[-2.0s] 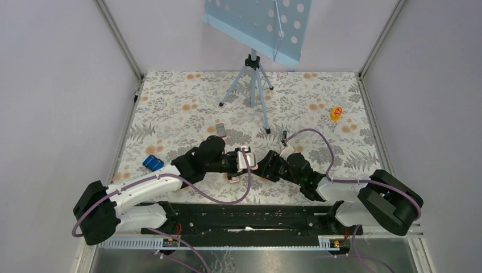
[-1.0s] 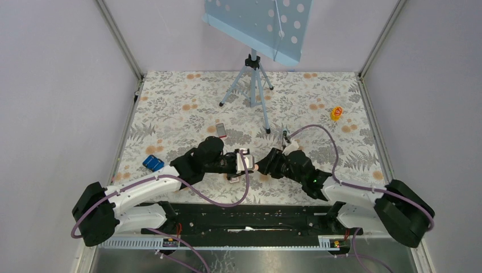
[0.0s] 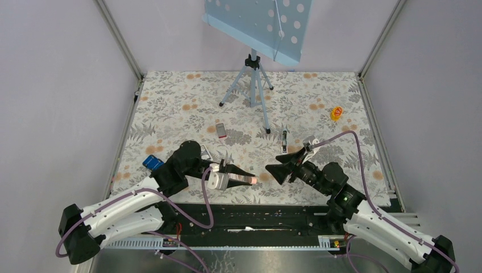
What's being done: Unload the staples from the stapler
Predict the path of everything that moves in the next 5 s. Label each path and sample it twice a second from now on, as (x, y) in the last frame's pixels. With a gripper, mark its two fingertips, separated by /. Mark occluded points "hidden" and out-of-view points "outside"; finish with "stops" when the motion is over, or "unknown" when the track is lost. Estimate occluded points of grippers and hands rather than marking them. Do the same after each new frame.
pink stapler: (244, 179) (243, 179) (240, 168) stops
robot's left gripper: (254, 179)/(253, 183) (253, 178)/(252, 182) (247, 168)/(247, 172) stops
robot's right gripper: (266, 166)/(275, 157) (260, 175)/(267, 160) (257, 174)/(265, 157) (251, 171)/(258, 155) (247, 172)/(253, 156) (244, 170)/(249, 154) (244, 169)/(249, 154) (246, 162)/(253, 147) (246, 167)/(251, 152) (243, 167)/(248, 152) (242, 169)/(245, 153)

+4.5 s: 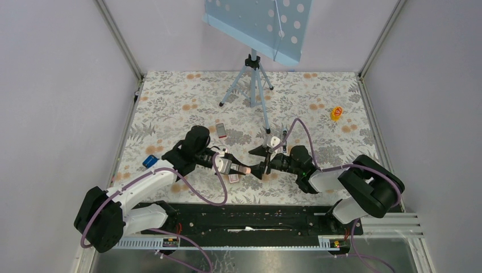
pink stapler: (240, 169) (240, 170) (240, 170) (240, 169) (240, 169) (235, 161) (228, 147) (222, 140) (218, 138) stops
robot's left gripper: (248, 170)/(247, 174) (248, 170)/(247, 174) (248, 170)/(247, 174) (248, 170)/(247, 173) (247, 170)/(246, 173) (246, 169)/(245, 172) (237, 147)/(238, 151) (225, 134)/(228, 137) stops
robot's right gripper: (243, 167)/(248, 152) (242, 169)/(245, 153) (243, 169)/(247, 154) (245, 167)/(250, 153) (249, 164)/(256, 149) (257, 168)/(265, 154) (260, 178)/(268, 173) (258, 200)/(267, 197) (257, 198)/(264, 196) (253, 194)/(257, 193) (253, 194)/(259, 193)

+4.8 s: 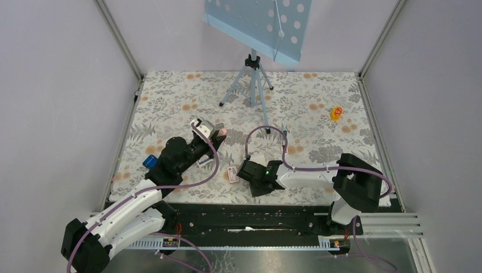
pink stapler: (218, 137) (218, 137) (218, 137) (218, 137) (217, 138) (225, 144) (234, 161) (240, 174) (240, 174) (242, 173) (256, 167)
robot's left gripper: (223, 132)/(225, 135) (223, 132)/(225, 135) (222, 132)/(225, 134) (222, 132)/(225, 134) (222, 133)/(224, 135) (231, 141)/(233, 144) (243, 162)/(243, 166) (250, 176)/(248, 180) (250, 175)/(249, 180) (251, 174)/(250, 178) (253, 158)/(250, 180)
robot's right gripper: (255, 193)/(259, 192) (256, 195)/(262, 193) (260, 193)/(264, 192) (258, 187)/(261, 187) (251, 172)/(253, 171) (257, 167)/(267, 159) (255, 181)/(262, 158) (244, 184)/(247, 160) (245, 186)/(245, 166) (243, 182)/(243, 170) (246, 173)/(247, 169)

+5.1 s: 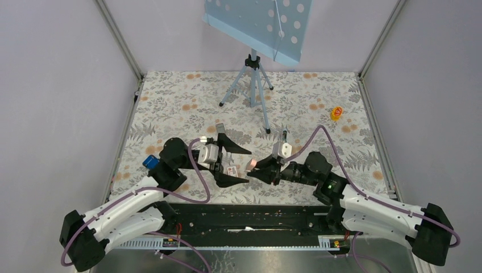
pink stapler: (258, 166) (278, 130) hidden (294, 143) stops
robot's left gripper: (252, 154)/(250, 179) (223, 124)/(240, 138) (210, 128)/(230, 135) (208, 128)/(229, 134) (208, 128)/(229, 135) (204, 131)/(225, 133) (194, 135)/(214, 130) (204, 141)/(224, 136) (213, 131)/(232, 128) (213, 134)/(227, 132) (216, 134)/(224, 132)
robot's right gripper: (247, 170)/(249, 166) (278, 132)/(284, 131) (299, 138)/(304, 139) (293, 143)/(297, 144) (290, 144)/(297, 144) (291, 139)/(305, 140) (292, 136)/(313, 139) (284, 149)/(303, 151) (284, 157)/(302, 159) stops

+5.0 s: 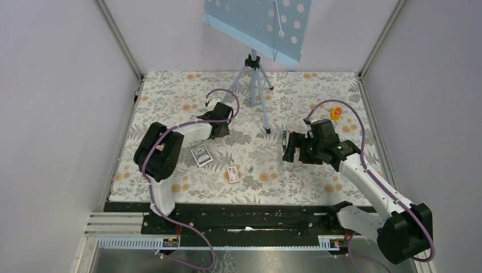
small grey staple tray with red end: (221, 131) hidden hidden hidden hidden (268, 160) stops
robot's left gripper: (217, 134)/(224, 132) (236, 142)/(242, 142) (258, 156)/(264, 159) (263, 161)/(272, 169) (256, 158)/(269, 169) (249, 155)/(263, 164) (247, 160)/(262, 168) (246, 166)/(258, 171) (245, 169)/(255, 174) (249, 169)/(255, 172) (250, 170)/(253, 171)

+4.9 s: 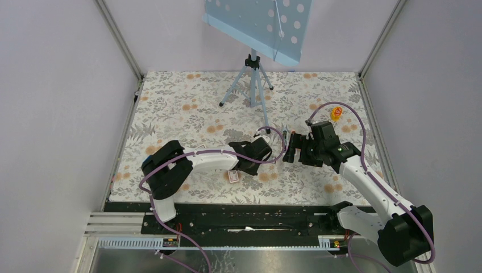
robot's left gripper: (250, 170)/(253, 171) (247, 172)/(250, 173) (250, 167)/(253, 168) (265, 157)/(267, 158) (264, 156)/(267, 157) (263, 156)/(266, 157) (262, 156)/(266, 157) (258, 152)/(264, 154) (245, 164)/(253, 165) stops

